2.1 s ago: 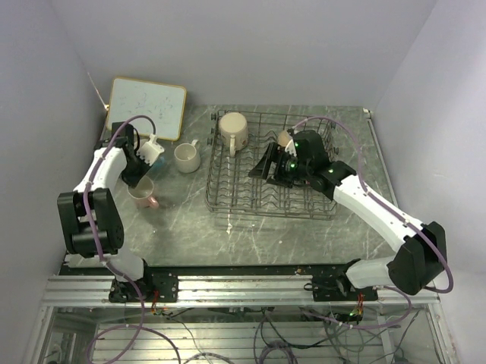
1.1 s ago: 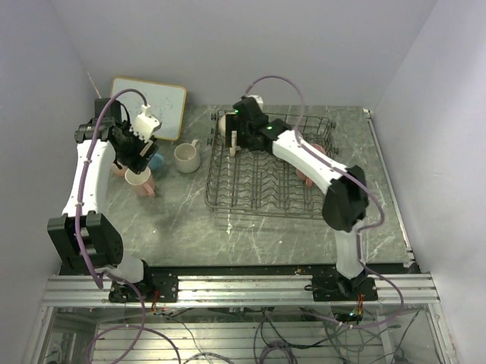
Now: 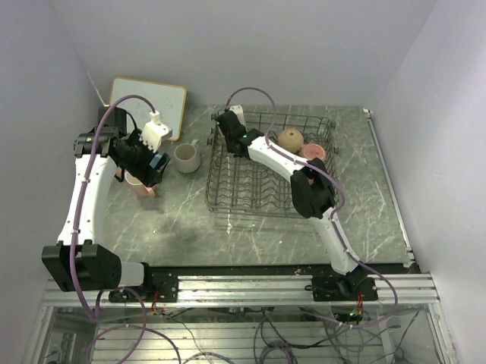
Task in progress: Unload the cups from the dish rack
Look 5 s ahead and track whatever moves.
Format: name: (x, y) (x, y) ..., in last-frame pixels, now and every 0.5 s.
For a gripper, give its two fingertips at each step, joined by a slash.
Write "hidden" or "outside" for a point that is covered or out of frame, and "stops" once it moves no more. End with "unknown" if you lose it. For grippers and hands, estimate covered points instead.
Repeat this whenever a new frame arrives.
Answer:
cream floral mug with green interior: hidden (236, 133) (235, 132) (223, 146) (207, 159) (205, 166) (201, 160) (191, 147) (180, 146) (181, 146) (183, 155)
robot's left gripper: (144, 164)/(162, 180) (146, 165)/(164, 183) (147, 161)/(166, 181) (159, 153)/(173, 180) (173, 145)/(185, 173) (173, 156)/(184, 182) (170, 169)/(182, 194) (163, 151)/(182, 172) (153, 138)/(176, 157) (159, 137)/(172, 148) (165, 145)/(167, 147)
robot's right gripper: (235, 146)/(239, 146) (237, 146)/(241, 145) (238, 140)/(242, 140) (230, 157)/(232, 159) (211, 168)/(212, 171) (199, 167)/(199, 170) (195, 156)/(195, 158) (181, 138)/(181, 140) (166, 140)/(166, 143) (171, 138)/(171, 141) (186, 145)/(184, 151)

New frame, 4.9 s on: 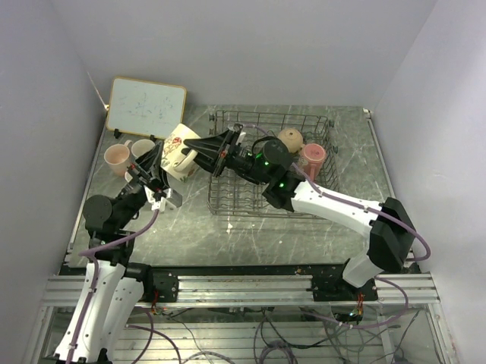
cream floral mug with green interior: (181, 152) (180, 186) (173, 203) (177, 191) (181, 180) stops
pink patterned mug: (312, 163) (312, 163) (312, 163) (312, 163) (312, 163) (312, 163) (312, 163) (312, 163) (313, 166) (318, 166) (326, 167)
round tan mug: (292, 142) (292, 142) (292, 142) (292, 142) (292, 142) (292, 142) (292, 142) (292, 142) (294, 144) (299, 144) (307, 145)
wire dish rack: (274, 164) (274, 164) (274, 164) (274, 164) (274, 164) (274, 164) (274, 164) (274, 164) (273, 165) (280, 165) (287, 166)
robot's left gripper: (164, 144)/(166, 145) (172, 178)/(173, 181) (171, 186)/(171, 188) (169, 180)/(169, 182) (171, 159)/(174, 176) (172, 138)/(177, 161) (198, 172)/(203, 192) (209, 182)/(214, 200) (215, 176)/(221, 193) (220, 175)/(226, 192) (237, 176)/(241, 192)
robot's right gripper: (184, 145)/(183, 149) (207, 160)/(211, 179) (235, 166)/(247, 183) (264, 164)/(278, 180) (272, 167)/(287, 182) (291, 153)/(310, 168) (305, 162)/(326, 173) (325, 174)/(341, 188) (334, 183)/(343, 192) (342, 182)/(346, 189) (354, 185)/(358, 193)

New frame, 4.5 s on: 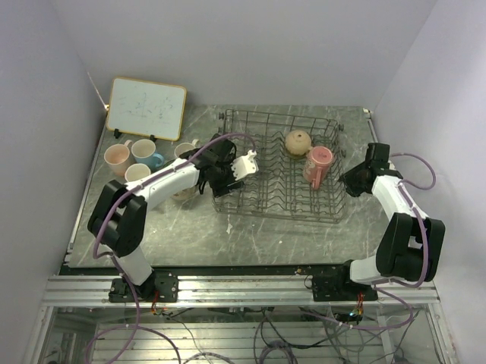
pink patterned mug: (318, 166) (326, 167) (332, 168) (332, 168) (332, 168) (331, 168) (323, 165) (298, 155) (255, 152) (217, 156) (205, 162)
round tan mug: (299, 144) (307, 145) (314, 146) (314, 146) (314, 146) (314, 146) (314, 146) (314, 146) hidden (315, 146) (315, 146)
wire dish rack: (280, 165) (287, 166) (293, 166) stops
robot's left gripper: (221, 175)/(226, 192) (237, 176)/(241, 192) (228, 162)/(234, 182) (194, 157)/(204, 176) (193, 157)/(203, 176) (193, 159)/(203, 178) (194, 161)/(204, 180) (193, 157)/(202, 181) (194, 151)/(201, 179) (190, 142)/(198, 168) (190, 147)/(195, 164)
robot's right gripper: (342, 182)/(347, 189) (354, 185)/(358, 193) (354, 153)/(366, 169) (329, 171)/(345, 182) (325, 180)/(338, 187) (325, 178)/(329, 180) (321, 178)/(324, 179) (295, 162)/(298, 164) (252, 158)/(254, 160) (219, 170)/(220, 172) (208, 174)/(208, 177)

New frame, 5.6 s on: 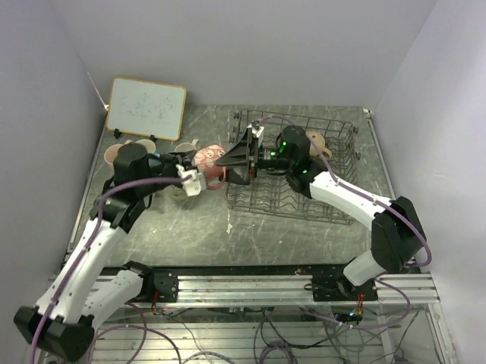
pink patterned mug: (210, 165) (213, 160) (215, 155) (216, 153) (216, 155) stops
robot's left gripper: (196, 153)/(197, 156) (203, 145)/(203, 147) (207, 149)/(208, 150) (203, 150)/(205, 152) (205, 153)/(206, 154) (199, 151)/(207, 154) (199, 146)/(216, 155) (198, 131)/(215, 144) (195, 133)/(212, 148) (192, 129)/(210, 144) (191, 131)/(209, 147)
robot's right gripper: (216, 162)/(219, 177) (269, 146)/(278, 162) (286, 151)/(299, 167) (291, 150)/(303, 167) (294, 148)/(307, 165) (300, 146)/(315, 163) (315, 143)/(335, 156) (314, 143)/(336, 150) (307, 145)/(327, 151) (304, 152)/(323, 158) (308, 153)/(325, 158)

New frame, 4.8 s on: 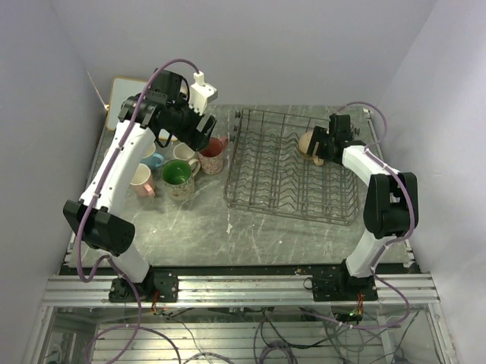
round tan mug: (312, 147) (311, 147) (312, 146) (310, 145) (290, 143) (240, 147) (207, 155) (197, 162) (195, 183) (189, 219) (202, 221)
robot's left gripper: (191, 130)/(209, 146) (191, 132)/(209, 147) (190, 134)/(208, 150) (188, 139)/(206, 156) (189, 149)/(203, 171) (186, 148)/(196, 176) (182, 134)/(194, 161) (184, 141)/(190, 153) (189, 163)/(190, 167) (191, 206)/(191, 209) (200, 207)/(200, 210)
robot's right gripper: (309, 152)/(328, 158) (304, 159)/(315, 161) (309, 161)/(313, 161) (308, 158)/(313, 158) (291, 153)/(295, 154) (243, 159)/(244, 161) (215, 166)/(215, 169) (204, 175)/(204, 178) (207, 174)/(211, 189) (260, 155)/(273, 170) (276, 157)/(293, 171)

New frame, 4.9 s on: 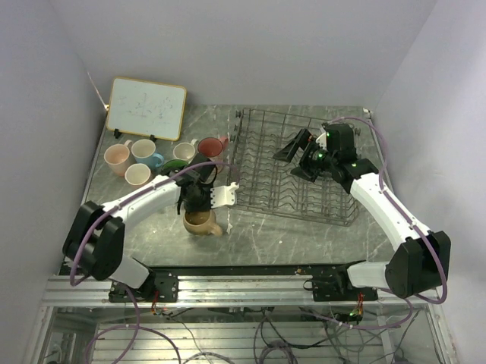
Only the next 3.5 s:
robot's left gripper: (198, 207)/(199, 210) (203, 201)/(204, 211) (194, 173)/(201, 199) (144, 164)/(167, 179) (142, 189)/(167, 193) (144, 199)/(168, 202) (141, 198)/(166, 200) (139, 199)/(164, 200)
robot's right gripper: (275, 156)/(291, 171) (282, 159)/(301, 172) (297, 157)/(320, 169) (323, 171)/(349, 182) (332, 185)/(359, 194) (339, 201)/(366, 212) (334, 191)/(361, 199) (329, 194)/(357, 198)

